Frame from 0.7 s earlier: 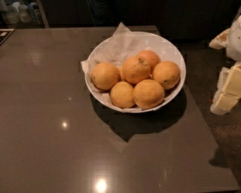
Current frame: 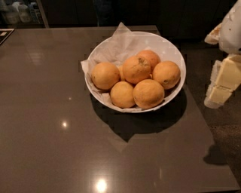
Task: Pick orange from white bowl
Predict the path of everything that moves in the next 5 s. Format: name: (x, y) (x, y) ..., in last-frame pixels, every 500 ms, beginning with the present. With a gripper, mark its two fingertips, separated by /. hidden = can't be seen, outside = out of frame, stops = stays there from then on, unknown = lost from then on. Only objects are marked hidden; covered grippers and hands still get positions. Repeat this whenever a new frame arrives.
white gripper with cream fingers: (211, 105)/(207, 40) (205, 100)/(199, 37) (199, 95)/(191, 34) (180, 91)/(175, 29) (163, 88)/(160, 29) (157, 86)/(154, 30) (150, 84)/(147, 32) (144, 82)/(142, 34) (141, 81)/(140, 37) (139, 81)/(139, 40) (138, 80)/(138, 44)

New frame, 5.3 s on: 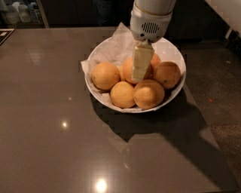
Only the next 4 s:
orange with blemished peel: (136, 70) (136, 70) (136, 70) (137, 70) (137, 70) (141, 65) (145, 63) (148, 64) (158, 69)
white gripper with cream fingers: (137, 80)/(137, 46) (136, 80)/(137, 49) (135, 81)/(136, 53) (136, 80)/(137, 58) (136, 80)/(137, 58) (143, 78)/(142, 51) (147, 77)/(145, 48) (150, 79)/(148, 48) (160, 86)/(158, 51)

